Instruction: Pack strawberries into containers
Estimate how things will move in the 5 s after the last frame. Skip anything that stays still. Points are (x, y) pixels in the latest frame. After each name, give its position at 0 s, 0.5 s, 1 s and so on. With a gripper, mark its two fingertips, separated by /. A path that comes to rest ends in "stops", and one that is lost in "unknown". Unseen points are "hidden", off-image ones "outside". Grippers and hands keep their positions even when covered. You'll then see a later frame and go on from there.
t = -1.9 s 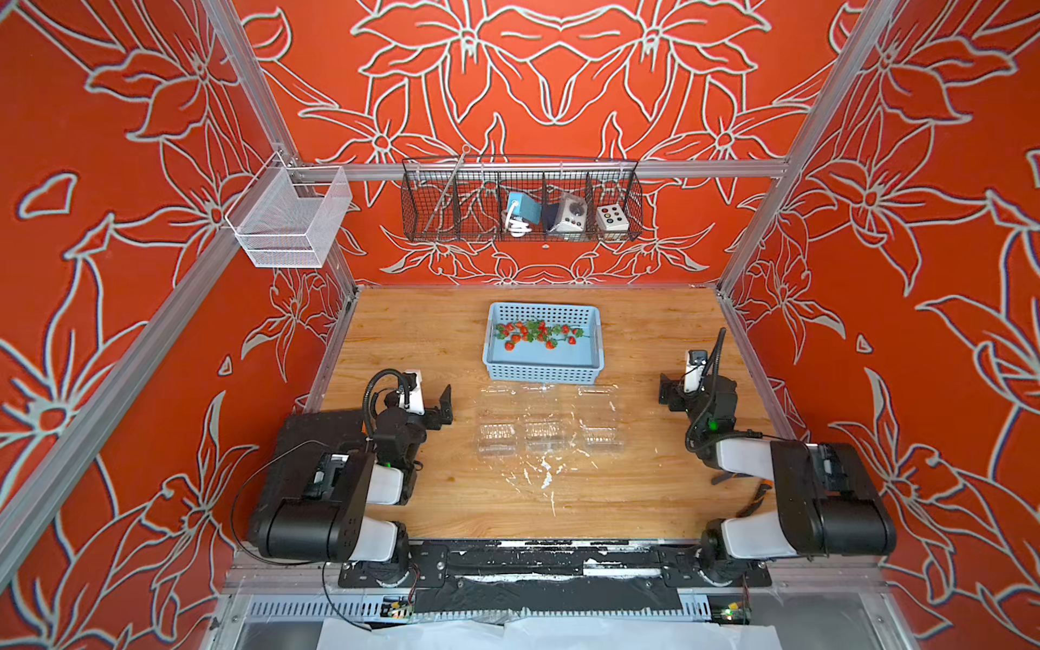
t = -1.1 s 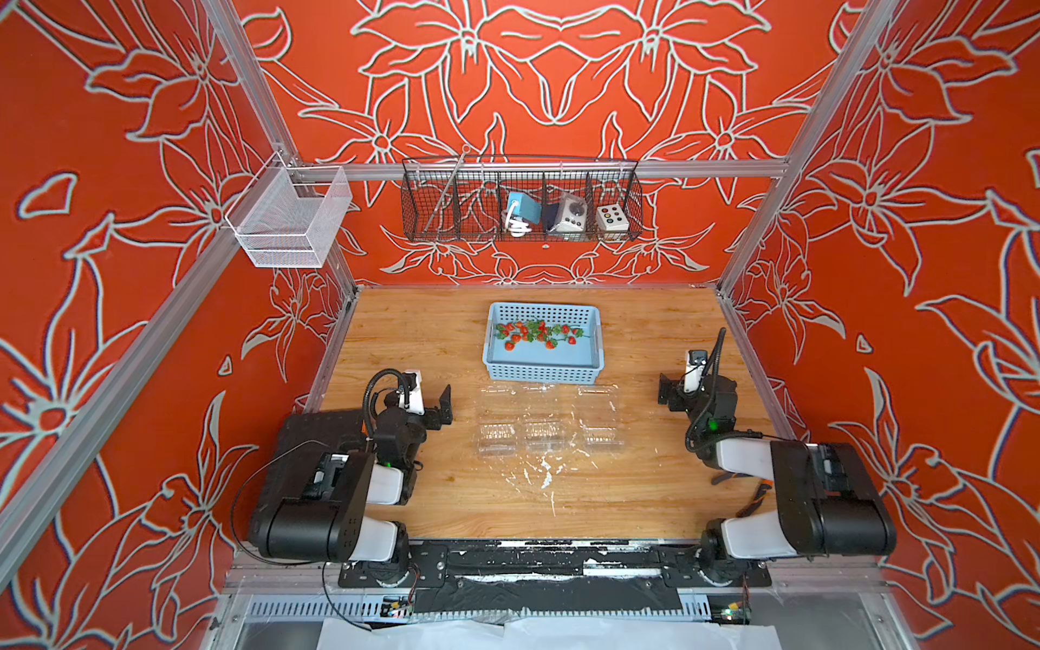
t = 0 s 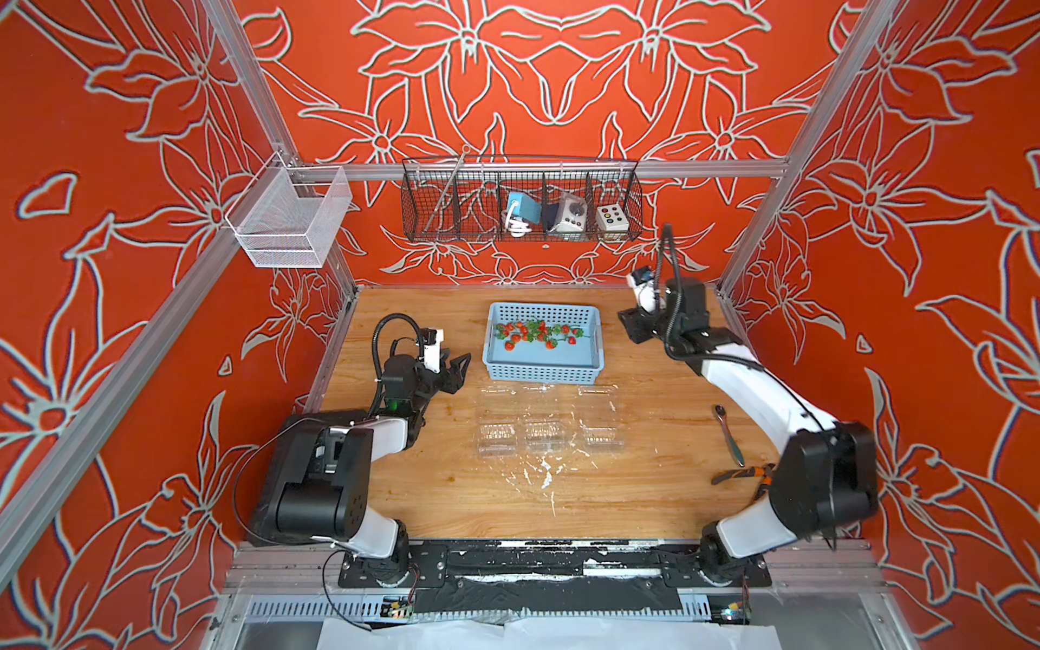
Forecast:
red strawberry: (570, 340) (570, 340) (570, 340) hidden hidden hidden hidden hidden (610, 431) (603, 435) (600, 435)
robot's right gripper: (616, 314)/(633, 307) (562, 316)/(571, 310) (561, 323)/(568, 317) (558, 329)/(565, 324) (558, 331)/(563, 326) (561, 328)/(561, 328) (568, 314)/(568, 314) (592, 379)/(592, 379) (602, 418)/(602, 418) (597, 421)/(601, 419) (578, 356)/(584, 352)

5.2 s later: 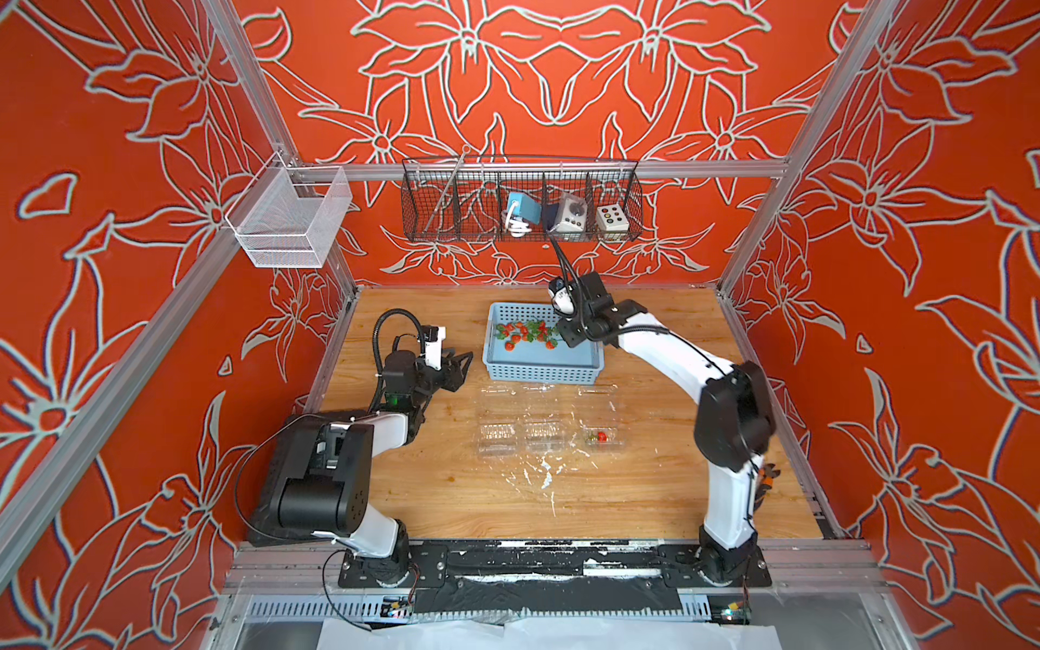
red strawberry: (549, 343) hidden hidden hidden hidden hidden hidden hidden hidden (608, 435) (608, 435)
robot's right gripper: (561, 328)/(568, 323) (542, 344)/(553, 336) (540, 347)/(551, 338) (543, 346)/(548, 342) (547, 344)/(552, 340) (557, 346)/(562, 343) (593, 379)/(599, 375) (604, 422)/(611, 419) (603, 432)/(611, 428) (603, 430)/(614, 424) (566, 356)/(577, 349)

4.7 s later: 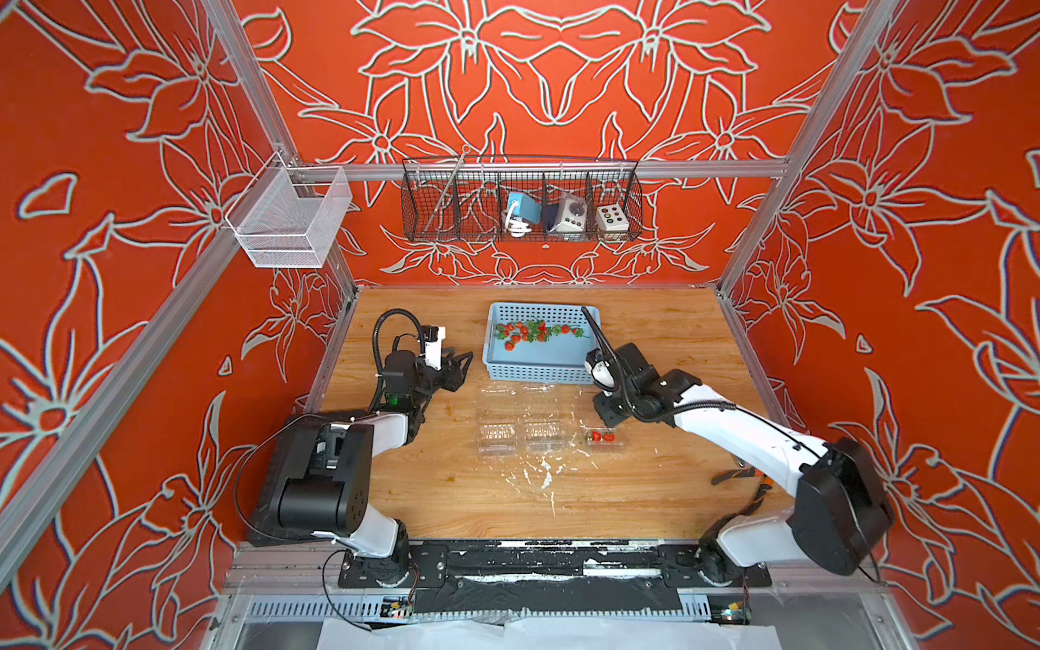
robot's right gripper: (594, 408)/(606, 403) (556, 332)/(567, 325) (561, 322)/(572, 315) (562, 328)/(574, 320) (557, 330)/(571, 321) (557, 331)/(567, 324) (559, 329)/(561, 328) (561, 326)/(565, 323) (560, 319)/(570, 313) (561, 326)/(570, 320) (563, 325)/(567, 322)

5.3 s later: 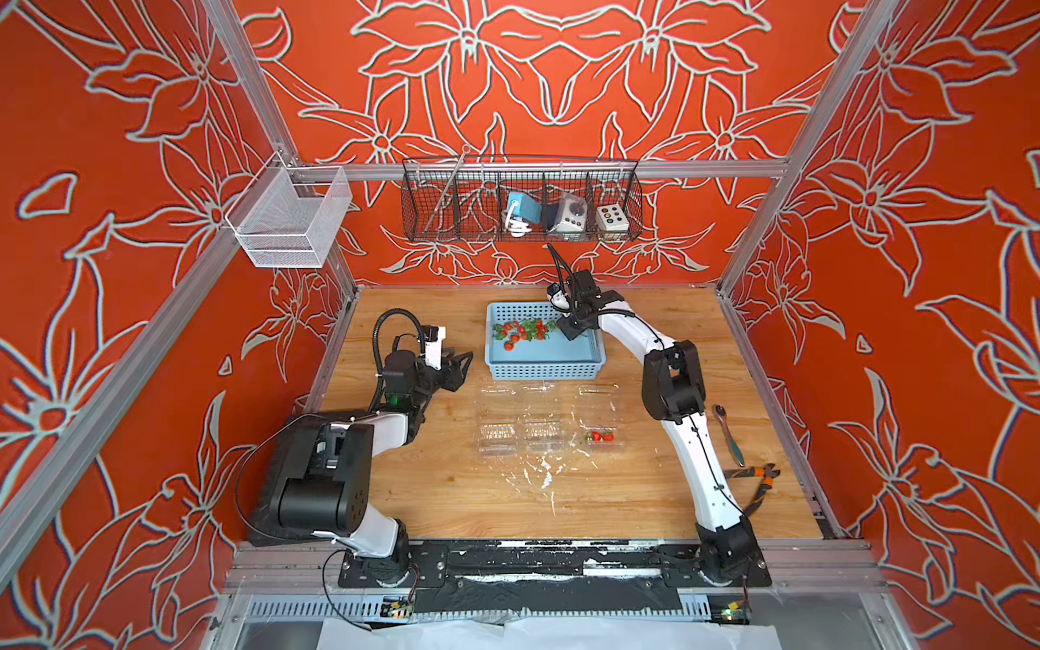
red strawberry: hidden (556, 325) (574, 356) (592, 387) (598, 414) (591, 428) (589, 437) stops
robot's right gripper: (565, 325)/(565, 325) (567, 331)/(567, 331) (576, 339)/(576, 339) (600, 385)/(600, 385) (601, 419)/(601, 419) (595, 432)/(595, 432) (591, 438)/(597, 434) (577, 386)/(586, 380) (566, 326)/(576, 320) (563, 330)/(575, 321) (569, 334)/(583, 324)

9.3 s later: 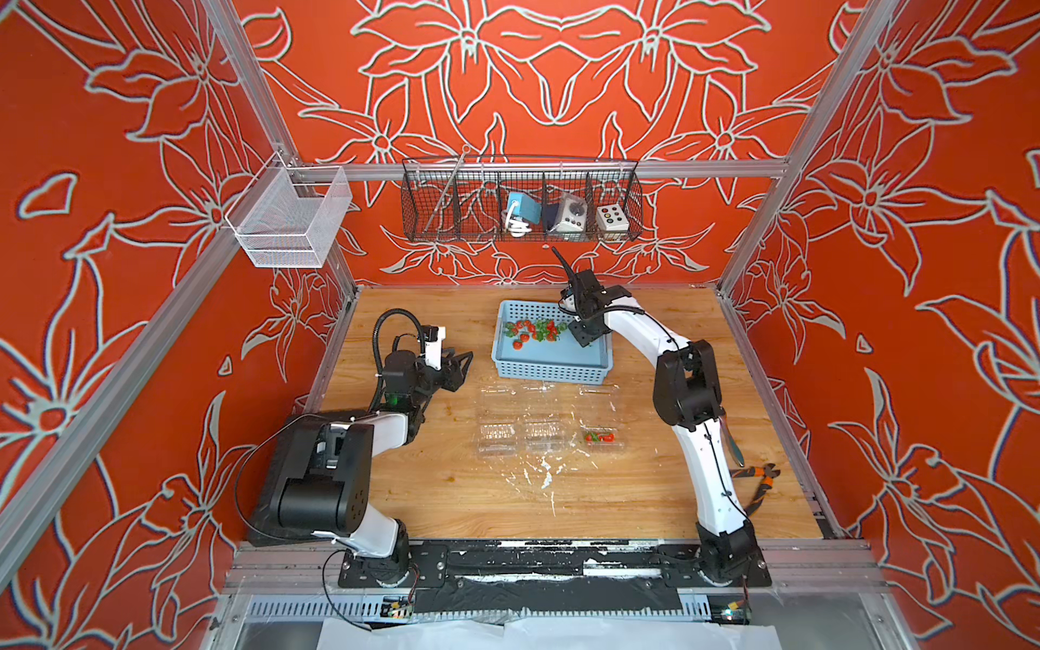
robot's right gripper: (578, 338)/(593, 329) (578, 344)/(588, 338) (583, 344)/(583, 343) (582, 332)/(583, 331) (586, 353)/(592, 350) (573, 337)/(585, 330) (577, 345)/(589, 338) (579, 341)/(582, 339) (581, 340)/(581, 340) (595, 350)/(595, 350) (610, 421)/(610, 421)

